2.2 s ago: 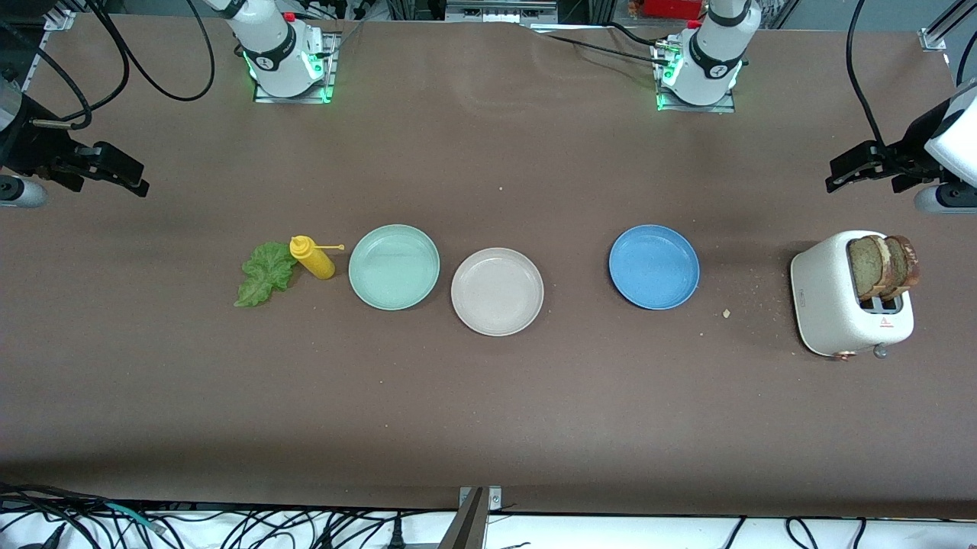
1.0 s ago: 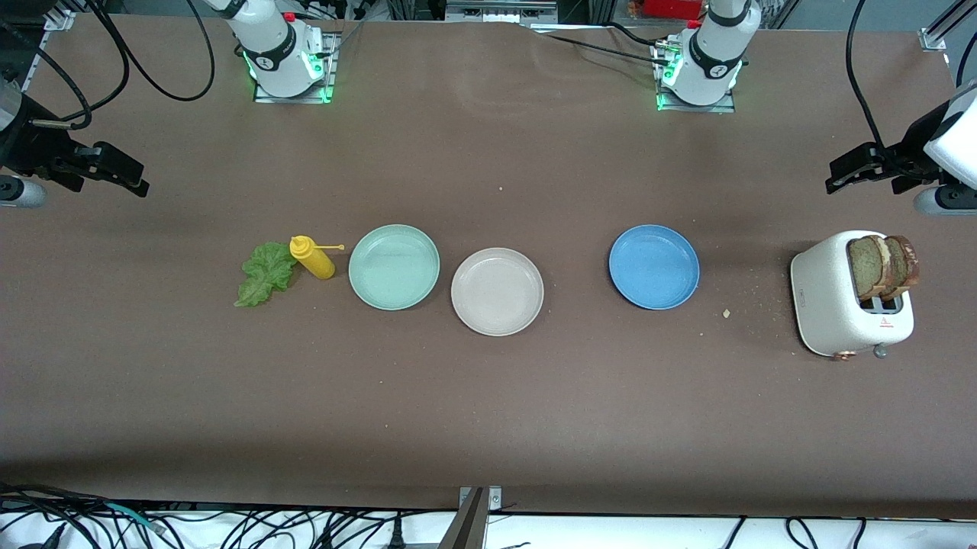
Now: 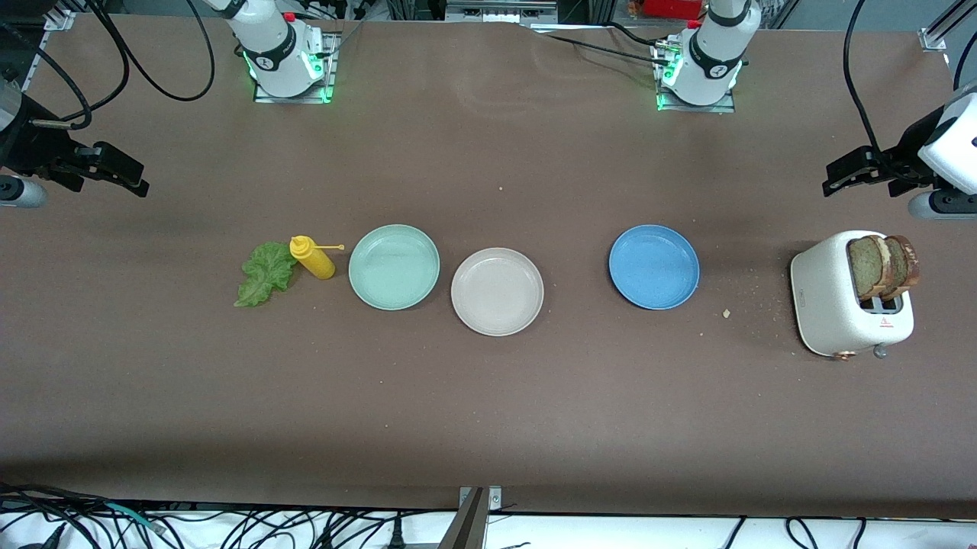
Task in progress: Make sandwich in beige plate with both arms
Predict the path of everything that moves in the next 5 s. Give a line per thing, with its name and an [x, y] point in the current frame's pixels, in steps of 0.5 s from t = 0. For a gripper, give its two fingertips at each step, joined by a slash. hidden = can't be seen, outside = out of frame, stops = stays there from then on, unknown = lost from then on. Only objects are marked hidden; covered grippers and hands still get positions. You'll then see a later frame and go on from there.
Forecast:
robot's left gripper: [827, 189]/[888, 189] [828, 193]/[890, 192] [833, 194]/[896, 194] [832, 194]/[895, 194] [832, 194]/[895, 194] [832, 195]/[895, 194] [831, 195]/[894, 194] [831, 195]/[894, 194] [831, 195]/[894, 194] [831, 196]/[894, 195] [855, 217]/[916, 217]
robot's right gripper: [82, 187]/[142, 191] [82, 187]/[142, 191] [82, 187]/[142, 191] [82, 187]/[142, 191] [82, 187]/[142, 191] [82, 187]/[142, 191] [82, 187]/[142, 191] [82, 187]/[142, 191] [82, 186]/[143, 191] [92, 185]/[151, 190] [105, 200]/[164, 199]

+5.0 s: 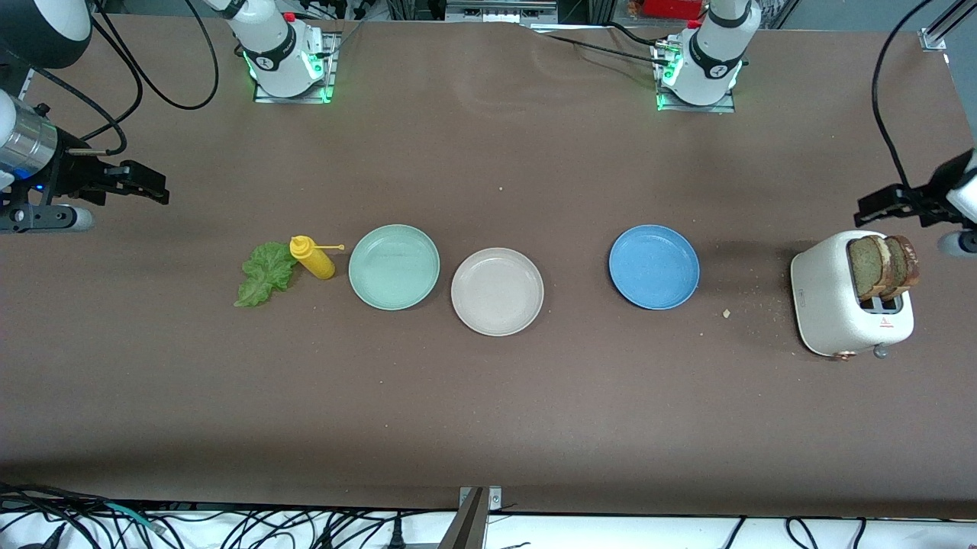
bread slice: [869, 268] [869, 268] [869, 268] [869, 268] [869, 268] [870, 268] [881, 267] [902, 261] [782, 268] [683, 261] [590, 249]
yellow mustard bottle: [313, 258] [313, 258] [313, 258] [313, 258] [313, 258] [313, 258] [313, 258] [313, 258] [308, 259] [280, 256] [244, 252]
robot's left gripper: [858, 220]/[919, 219] [868, 261]/[923, 258] [861, 272]/[912, 270] [853, 276]/[903, 274] [844, 278]/[889, 276] [870, 274]/[880, 273] [892, 272]/[899, 272] [927, 263]/[934, 264] [803, 272]/[809, 274] [668, 262]/[673, 264] [574, 245]/[578, 246]
robot's right gripper: [105, 200]/[164, 199] [131, 205]/[185, 190] [166, 241]/[204, 210] [216, 252]/[235, 212] [252, 268]/[259, 227] [280, 272]/[280, 231] [304, 271]/[302, 231] [315, 270]/[313, 235] [317, 259]/[317, 252] [282, 259]/[282, 256] [241, 257]/[241, 254]

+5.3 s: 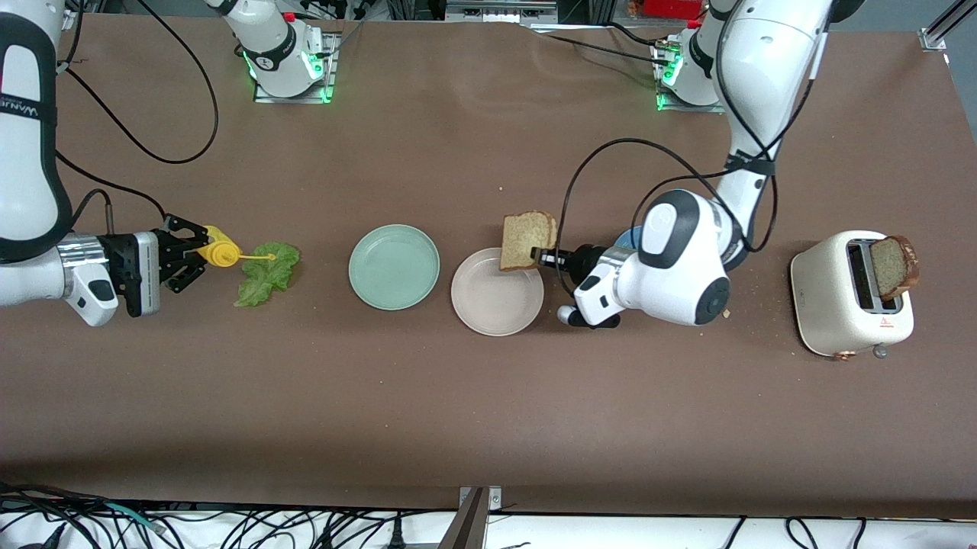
bread slice: [528, 241] [512, 255] [496, 269] [497, 275] [497, 281] stops
yellow mustard bottle: [220, 249] [253, 240] [286, 232] [293, 230] [300, 228] [336, 227] [383, 224] [367, 221] [400, 205] [375, 209] [342, 220]
robot's left gripper: [531, 251]/[535, 251] [501, 267]/[505, 268] [499, 275]/[503, 276] [492, 288]/[506, 291] [496, 297]/[525, 304] [552, 320]/[588, 327] [643, 326]/[684, 330] [730, 322]/[774, 322] [781, 302]/[834, 303] [823, 273]/[880, 272] [854, 254]/[914, 252]
robot's right gripper: [226, 249]/[227, 246] [238, 229]/[238, 225] [284, 227]/[284, 224] [291, 226]/[292, 223] [300, 226]/[301, 223] [333, 228]/[334, 226] [377, 229]/[378, 227] [380, 234]/[381, 232] [405, 213]/[405, 211] [391, 218]/[392, 215] [356, 234]/[358, 231]

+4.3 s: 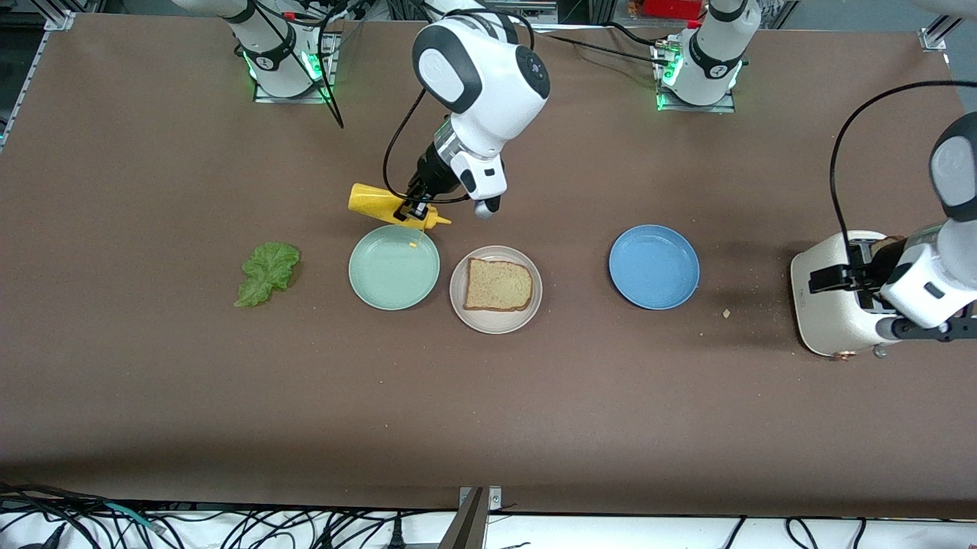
yellow mustard bottle: [394, 207] [352, 212] [332, 232] [313, 253] [304, 261] [304, 258] [308, 254] stops
robot's left gripper: [812, 286]/[867, 285] [837, 264]/[895, 263] [874, 239]/[934, 237] [837, 221]/[896, 222] [842, 213]/[905, 213] [830, 211]/[894, 212] [828, 214]/[891, 214] stops
robot's right gripper: [398, 217]/[399, 215] [368, 228]/[370, 226] [329, 248]/[331, 245] [315, 258]/[315, 255] [312, 261]/[312, 259] [313, 261]/[312, 258] [311, 251]/[311, 248] [319, 257]/[317, 249] [316, 273]/[308, 238] [266, 287]/[258, 246] [228, 289]/[226, 246]

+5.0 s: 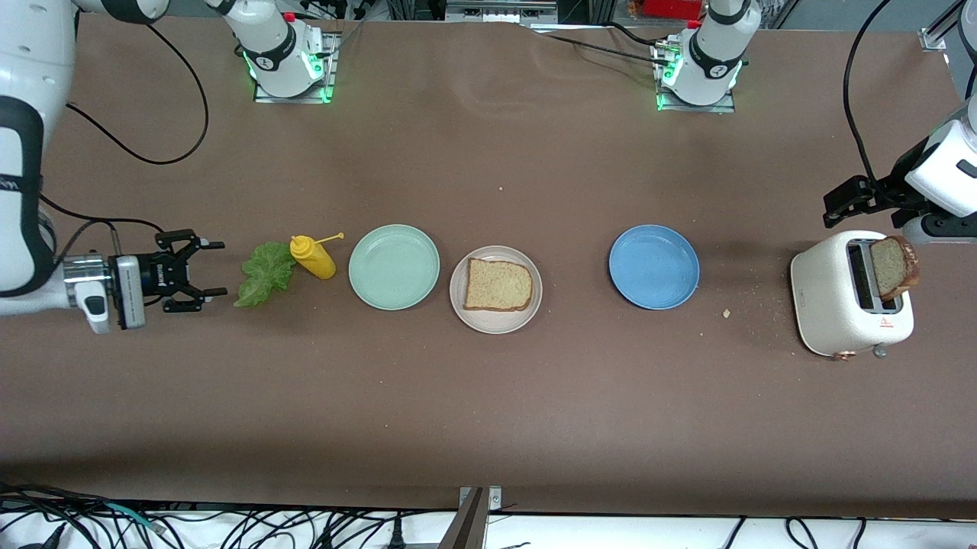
green lettuce leaf: [266, 273] [266, 273] [266, 273] [266, 273] [266, 273] [266, 273] [266, 273] [262, 274] [240, 274] [245, 270] [298, 262]
robot's left gripper: [828, 221]/[891, 221] [828, 221]/[891, 221] [828, 221]/[892, 221] [828, 222]/[891, 221] [827, 223]/[890, 223] [827, 223]/[890, 223] [827, 223]/[890, 223] [827, 223]/[890, 223] [827, 223]/[890, 223] [827, 223]/[890, 223] [845, 224]/[912, 222]
robot's right gripper: [225, 288]/[224, 246] [180, 284]/[204, 248] [162, 269]/[202, 252] [177, 275]/[222, 267] [174, 285]/[218, 279] [203, 284]/[242, 287] [232, 271]/[262, 276] [248, 271]/[258, 273] [240, 278]/[242, 278] [204, 257]/[206, 257] [226, 228]/[227, 229]

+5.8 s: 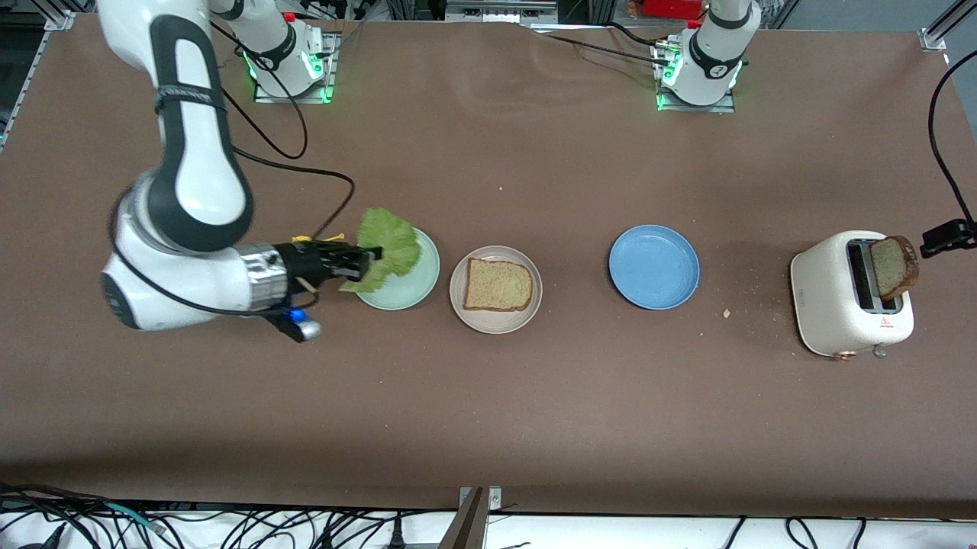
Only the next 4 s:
bread slice: [892, 267] [892, 267] [892, 267] [907, 268] [928, 271] [910, 269] [804, 267] [670, 261] [590, 252]
green lettuce leaf: [382, 250] [428, 258] [475, 266] [486, 268] stops
robot's left gripper: [926, 250]/outside [897, 264]/[952, 262] [885, 265]/[930, 263] [900, 269]/[908, 269] [936, 268]/[942, 268] [952, 265]/[958, 265] [816, 263]/[820, 265] [673, 264]/[676, 265] [593, 249]/[596, 250]
robot's right gripper: [378, 250]/[380, 251] [469, 263]/[470, 264] [486, 268]/[488, 268] [479, 266]/[495, 269] [448, 270]/[483, 271] [347, 282]/[392, 279] [246, 270]/[301, 272] [130, 260]/[184, 273] [76, 204]/[132, 216]

